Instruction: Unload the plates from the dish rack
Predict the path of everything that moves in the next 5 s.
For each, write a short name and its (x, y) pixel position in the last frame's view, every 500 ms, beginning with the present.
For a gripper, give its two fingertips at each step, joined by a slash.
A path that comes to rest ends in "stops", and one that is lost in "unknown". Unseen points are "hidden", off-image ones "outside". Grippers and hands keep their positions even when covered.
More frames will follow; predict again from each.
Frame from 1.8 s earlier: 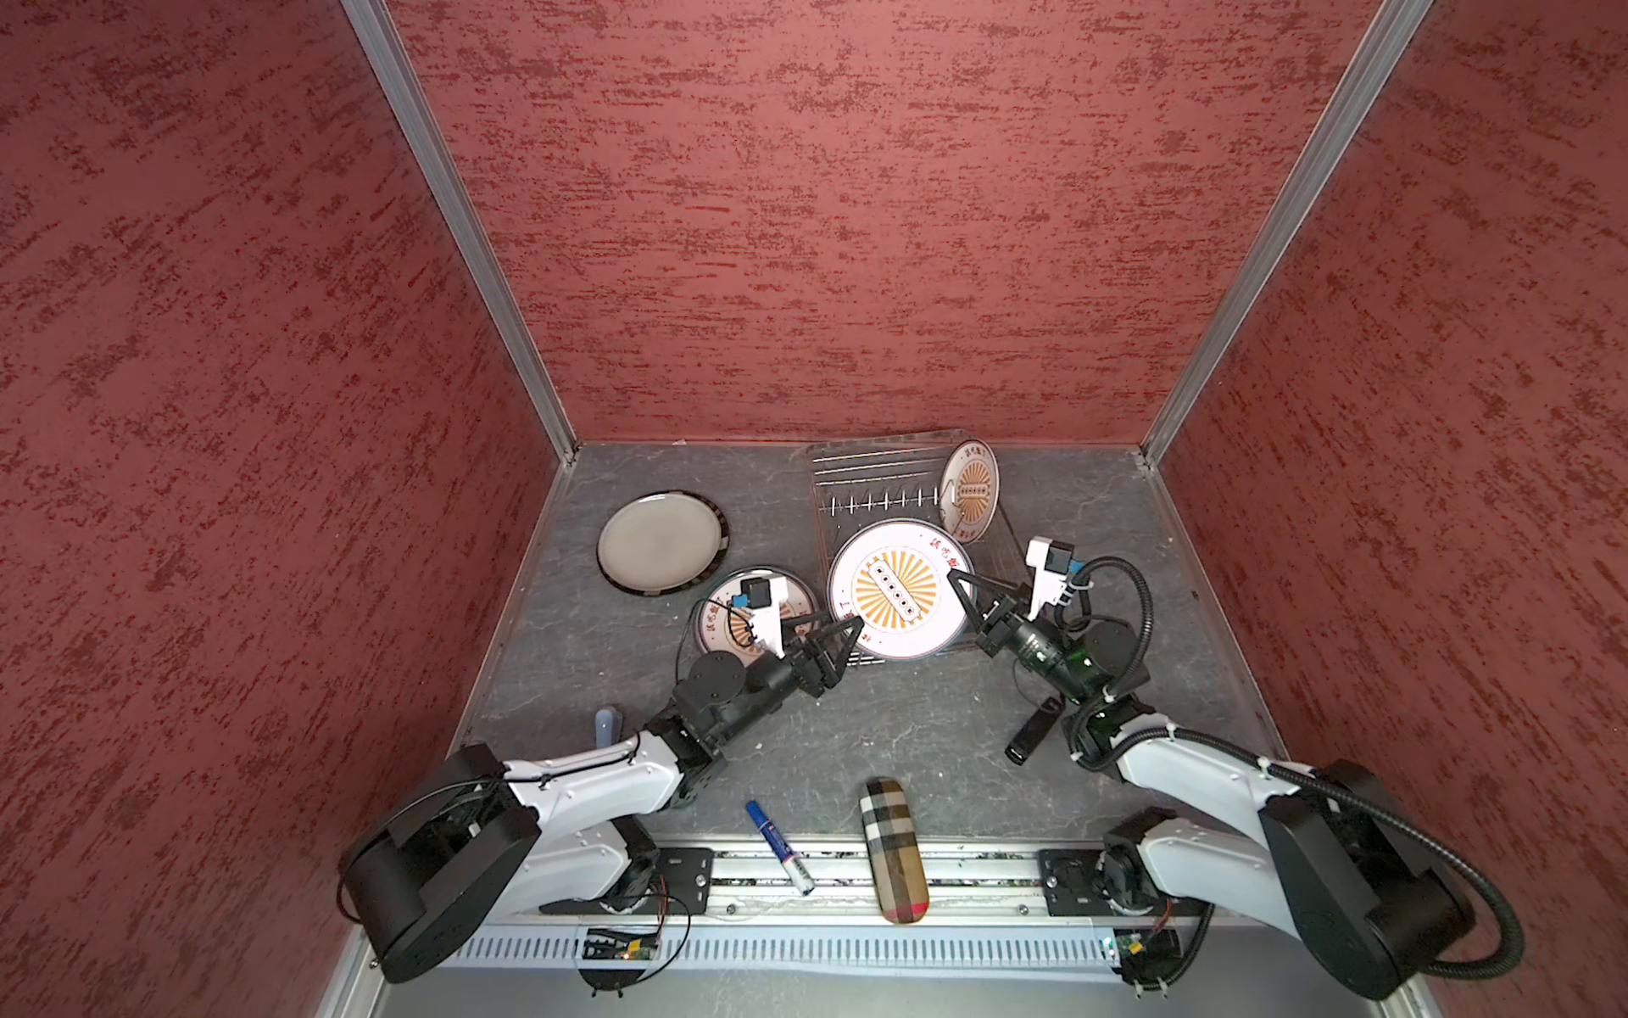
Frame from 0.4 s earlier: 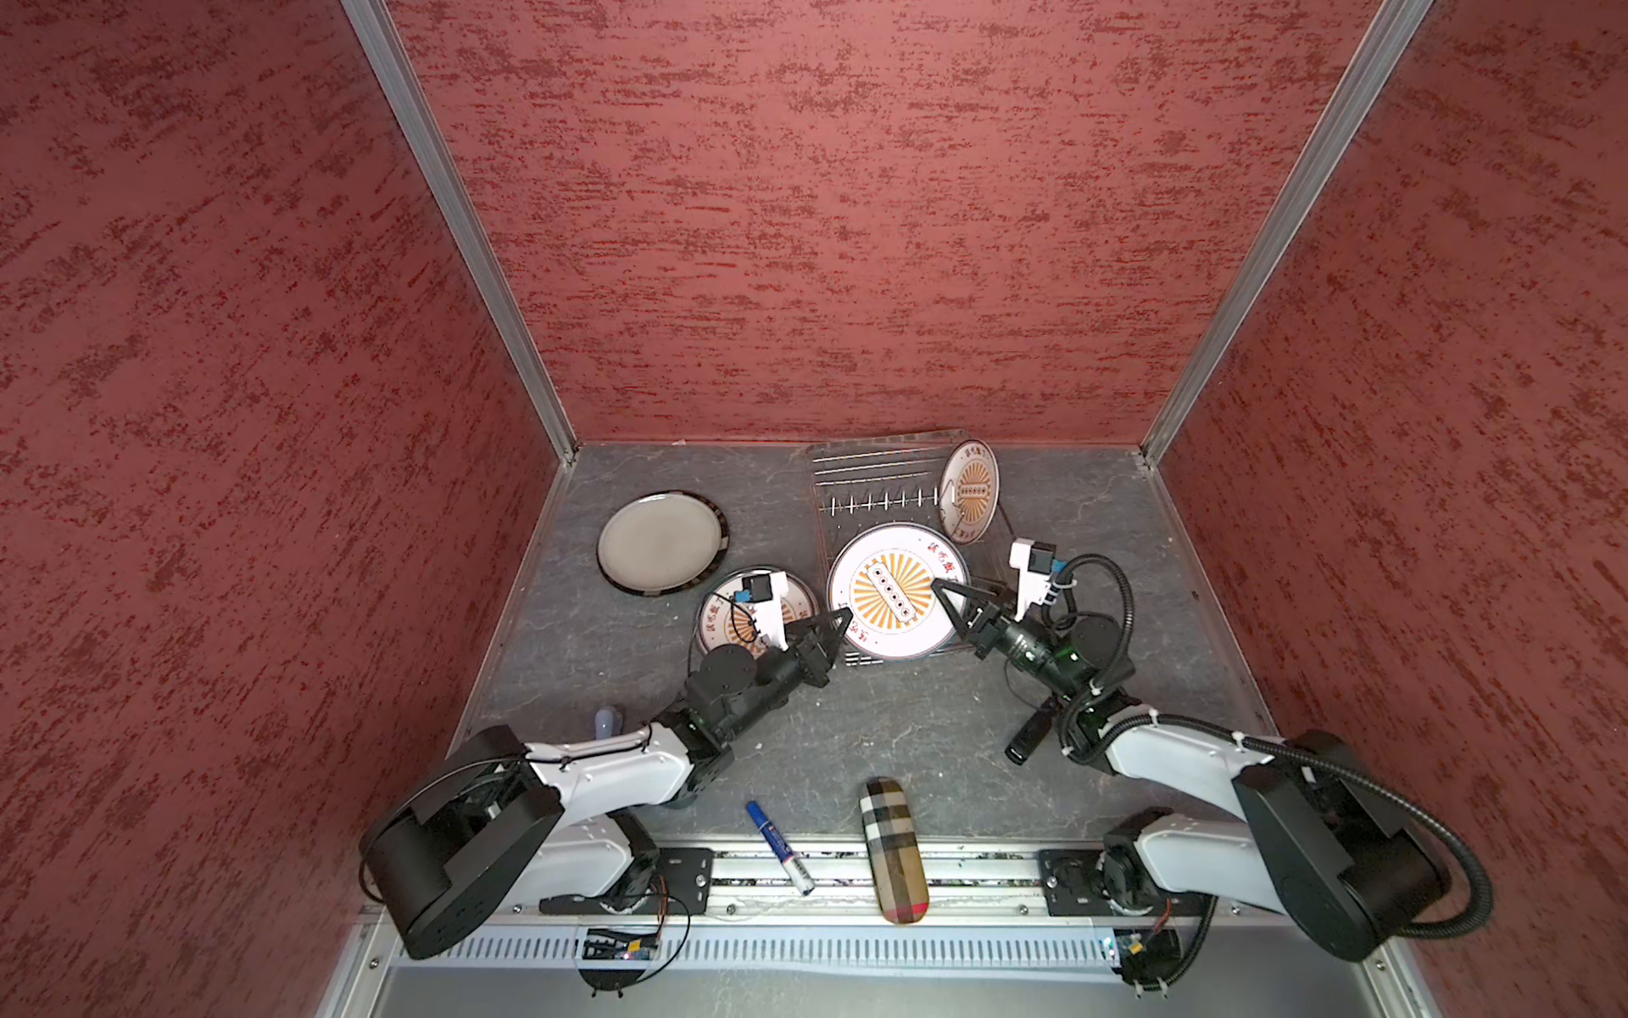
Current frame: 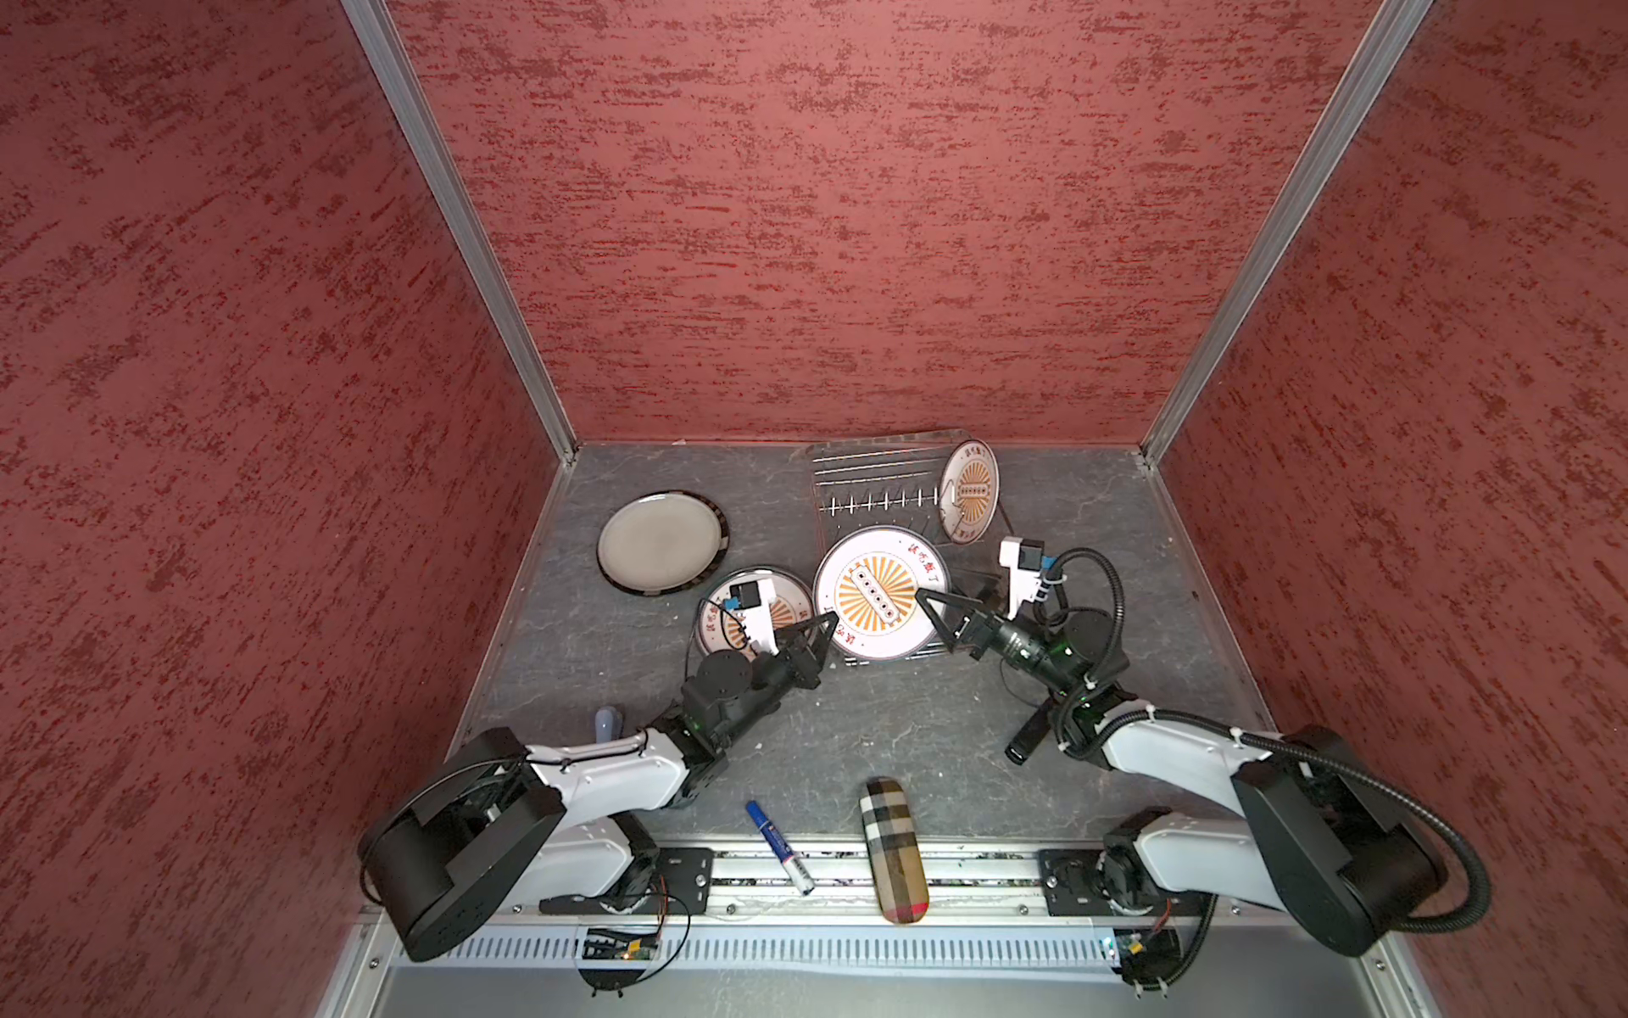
white plate with orange sunburst: (883, 593) (847, 585) (808, 581) (766, 589) (734, 605) (742, 616) (752, 623) stops
robot's left gripper: (834, 616)/(836, 616) (805, 616)/(806, 615) (772, 621)/(774, 620) (741, 623)/(742, 622) (712, 650)/(713, 648) (722, 663)/(723, 660) (729, 665)/(733, 651) (731, 668)/(739, 642) (730, 671)/(739, 642) (722, 675)/(734, 635) (708, 674)/(727, 623)
robot's right gripper: (917, 592)/(938, 572) (908, 588)/(929, 567) (886, 598)/(908, 574) (854, 609)/(881, 579) (831, 605)/(865, 576) (830, 609)/(868, 580) (831, 608)/(870, 579) (832, 608)/(872, 579) (832, 607)/(872, 579) (833, 607)/(873, 578) (871, 574)/(921, 558)

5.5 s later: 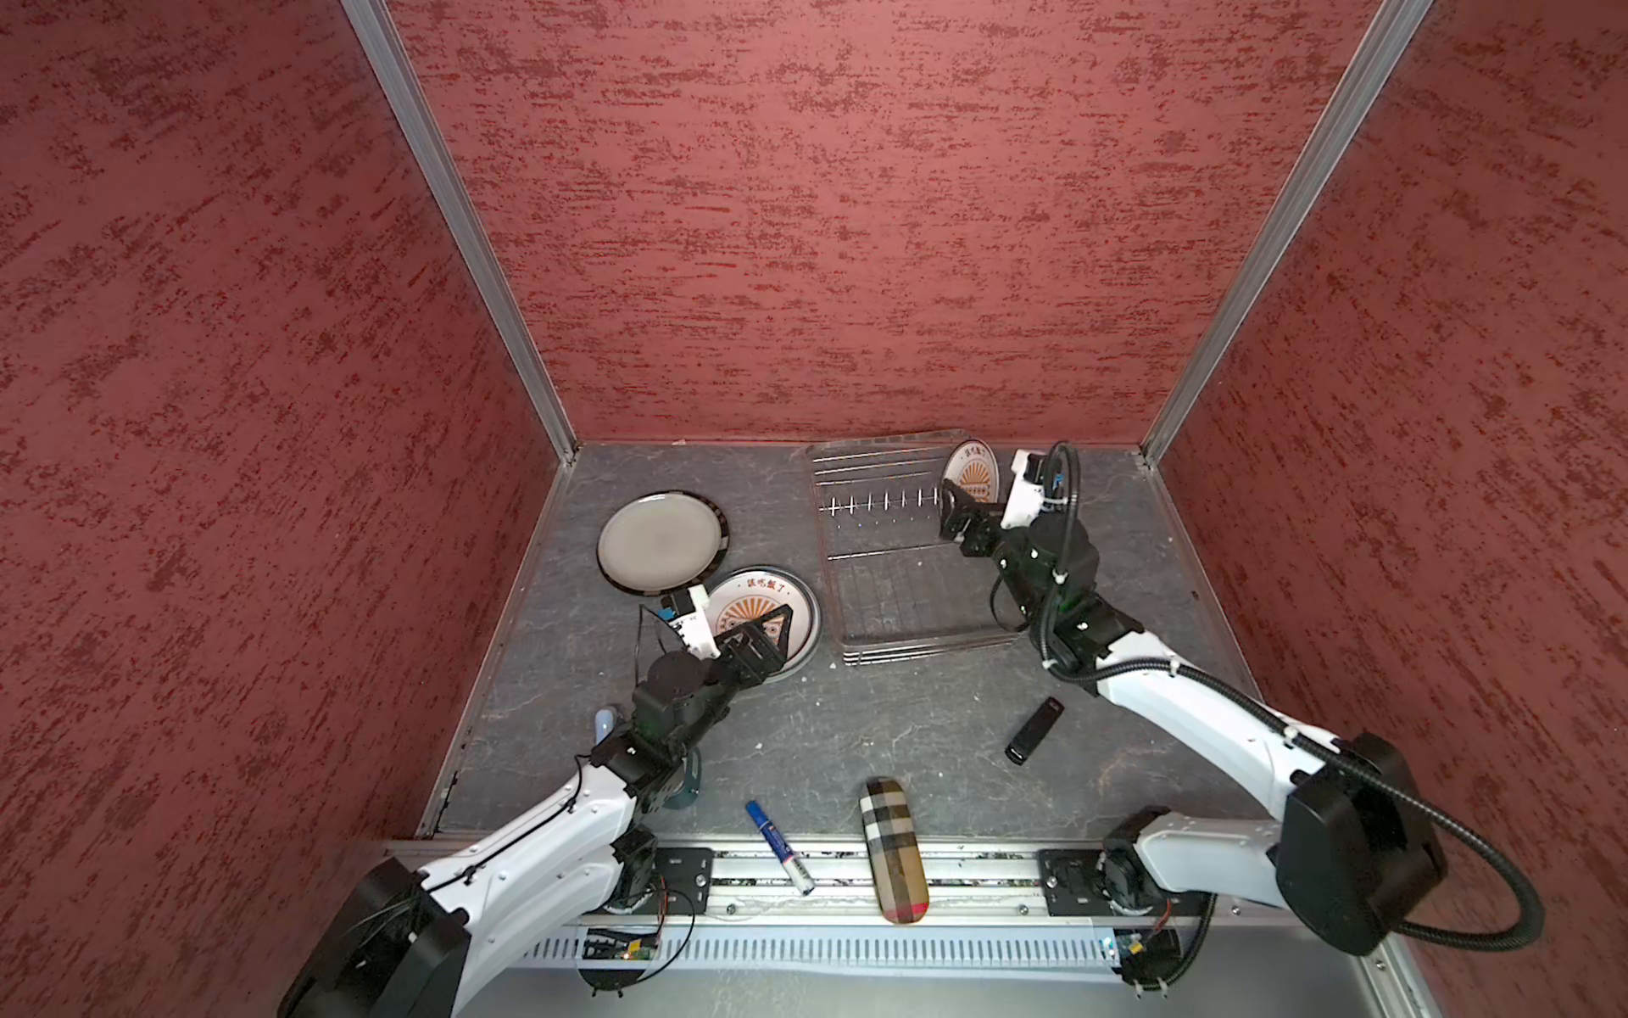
white plate with orange sunburst: (969, 491) (967, 491) (967, 491) (964, 491) (966, 491) (996, 473) (971, 500) (931, 535) (874, 570) (848, 583) (844, 582)
robot's left gripper: (751, 625)/(789, 610) (780, 620)/(817, 626) (779, 621)/(819, 628) (779, 621)/(818, 628) (777, 619)/(817, 626) (779, 623)/(819, 628) (787, 617)/(825, 626) (801, 622)/(838, 635) (801, 618)/(837, 619) (808, 613)/(821, 611) (806, 610)/(808, 609)
robot's right gripper: (946, 485)/(1007, 488) (981, 454)/(1028, 462) (993, 460)/(1004, 460) (990, 461)/(995, 461) (994, 464)/(998, 464) (1030, 450)/(1033, 451) (1032, 490)/(1035, 490) (987, 521)/(989, 521) (921, 553)/(923, 553) (900, 562)/(902, 561) (901, 557)/(903, 557)

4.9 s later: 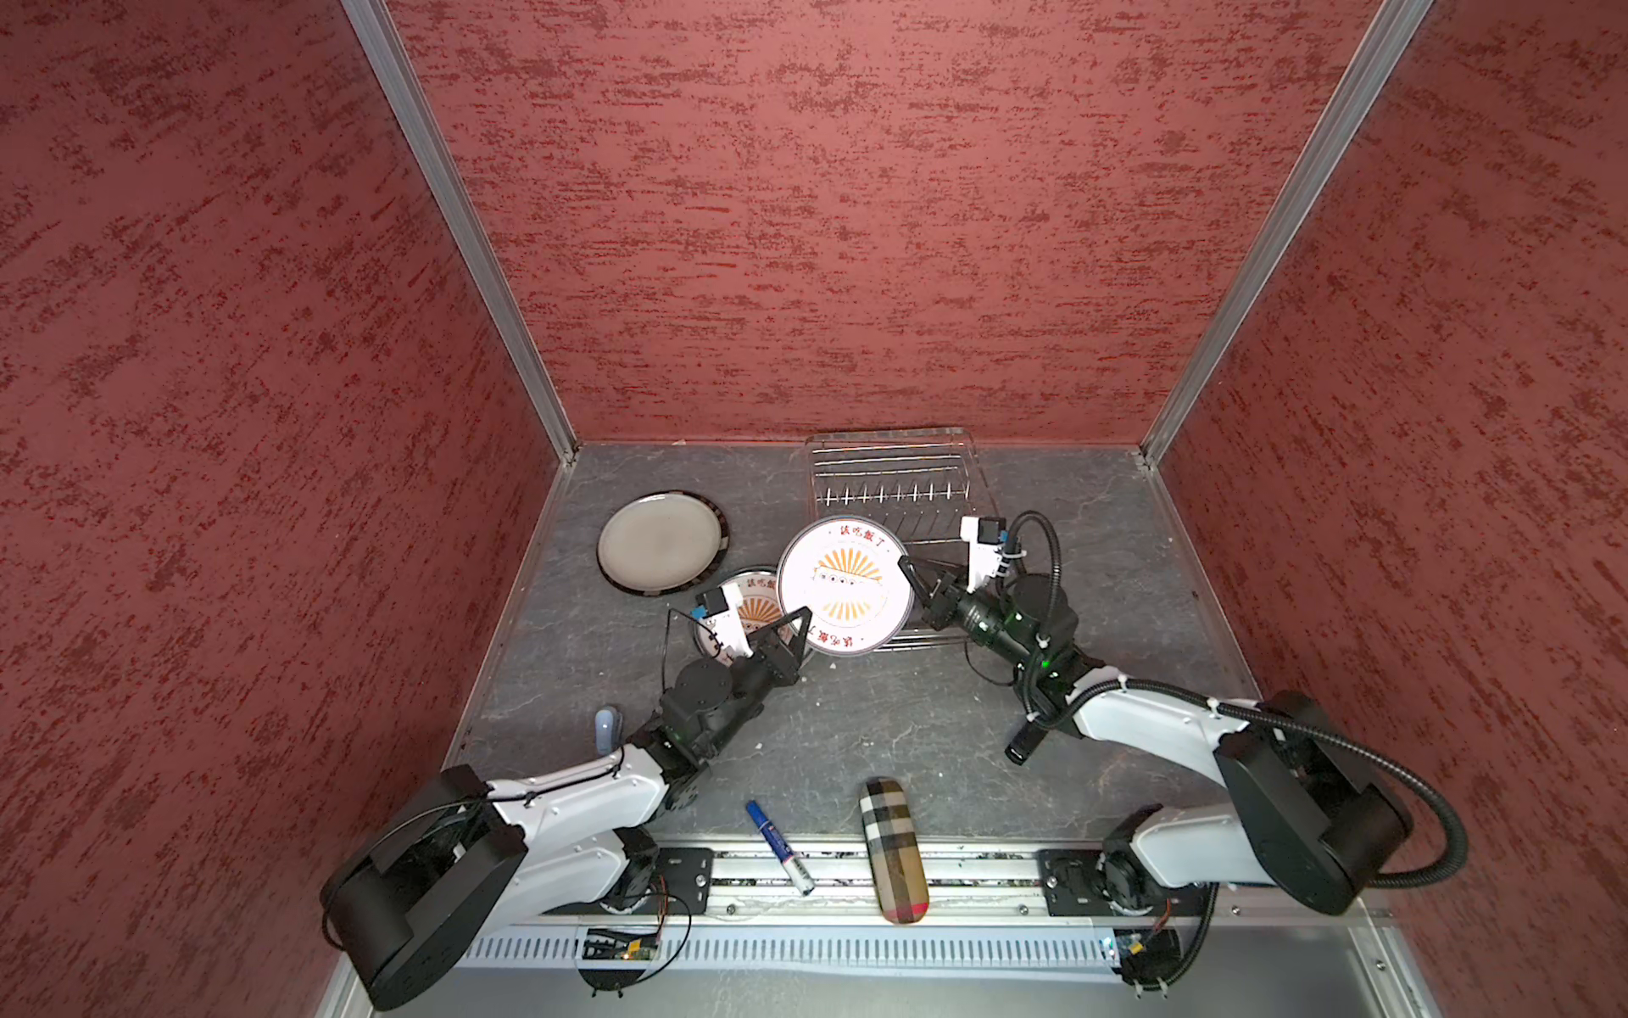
white plate with orange sunburst: (845, 583) (842, 580) (845, 596) (829, 590) (795, 582) (760, 591) (734, 612) (733, 616) (742, 618) stops
robot's left gripper: (808, 613)/(811, 612) (805, 609)/(807, 608) (804, 620)/(806, 620) (792, 619)/(794, 618) (768, 614)/(770, 613) (728, 622)/(730, 620) (708, 647)/(710, 645) (709, 648)/(711, 645) (719, 649)/(723, 641) (730, 658)/(739, 641) (736, 663)/(749, 638)
robot's right gripper: (901, 560)/(902, 559) (901, 556)/(903, 555) (895, 556)/(909, 551) (884, 561)/(917, 550) (900, 573)/(934, 564) stops

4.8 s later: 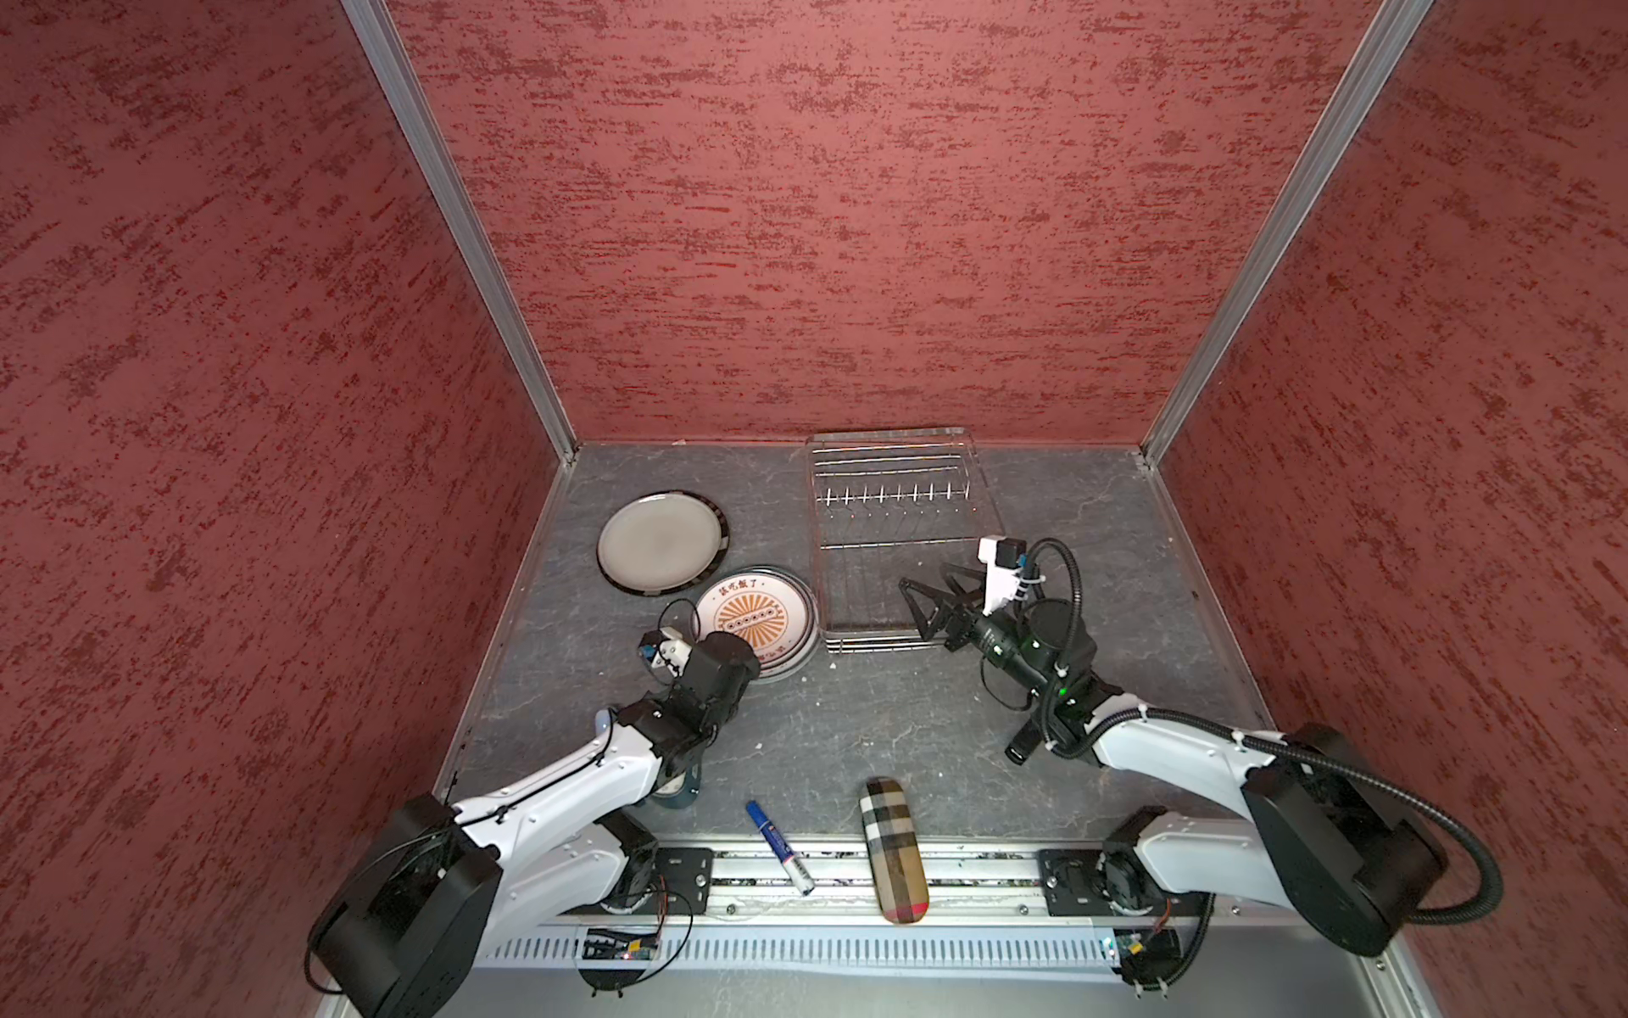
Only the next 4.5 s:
robot's left gripper: (734, 663)/(744, 642) (741, 664)/(754, 639) (744, 665)/(758, 637) (740, 664)/(757, 628) (738, 672)/(755, 636) (734, 672)/(754, 627) (714, 657)/(739, 611) (602, 605)/(656, 565) (566, 633)/(626, 599) (578, 604)/(635, 576)
robot's right gripper: (901, 582)/(940, 569) (902, 582)/(942, 568) (905, 580)/(945, 567) (906, 579)/(947, 567) (907, 579)/(948, 566) (911, 575)/(952, 563) (938, 565)/(987, 560) (1048, 520)/(1113, 542) (1090, 583)/(1155, 604) (1082, 574)/(1145, 592)

